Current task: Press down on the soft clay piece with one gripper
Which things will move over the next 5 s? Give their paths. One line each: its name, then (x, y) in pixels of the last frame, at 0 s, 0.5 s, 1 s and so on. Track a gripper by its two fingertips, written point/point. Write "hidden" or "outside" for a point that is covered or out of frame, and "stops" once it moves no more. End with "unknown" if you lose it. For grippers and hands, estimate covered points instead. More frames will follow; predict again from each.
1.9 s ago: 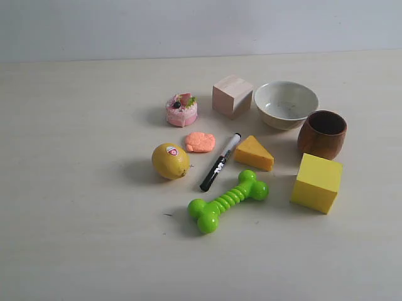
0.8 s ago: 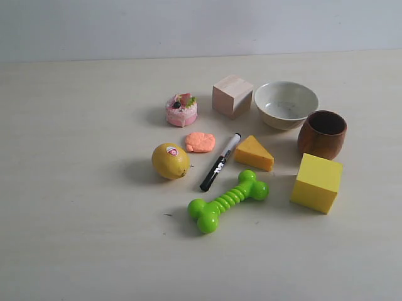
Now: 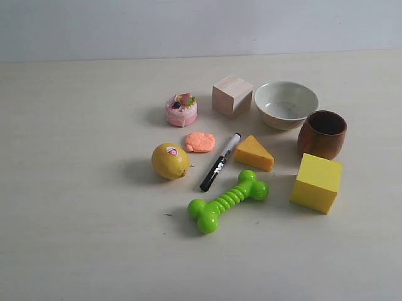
robot's left gripper: outside outside outside (131, 2)/(132, 2) (194, 55)/(195, 55) (219, 88)/(219, 89) (222, 109)/(222, 109) (209, 126)/(209, 126) (197, 127)/(197, 127) (198, 137)/(198, 137) (197, 143)/(197, 143)

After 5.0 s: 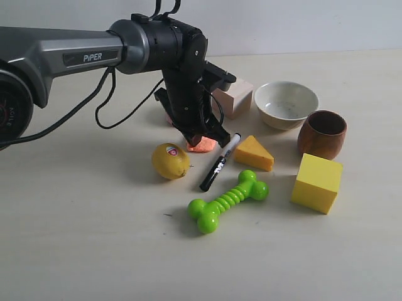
robot's left gripper: (197, 143)/(197, 143) (197, 142)/(198, 142) (198, 145)/(198, 145) (196, 152)/(197, 152) (196, 154)/(197, 155) (196, 156)/(196, 156) (195, 155)/(196, 155) (197, 149)/(197, 149) (199, 144)/(199, 144) (200, 137)/(200, 137) (202, 129)/(202, 129)

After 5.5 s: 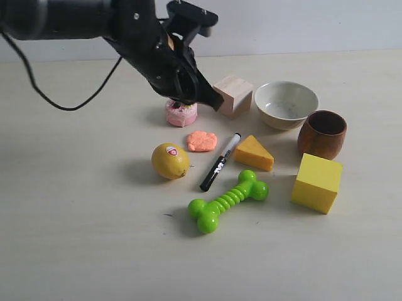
robot's left gripper: (196, 99)/(196, 99) (114, 33)/(115, 33) outside outside outside outside outside outside outside outside outside

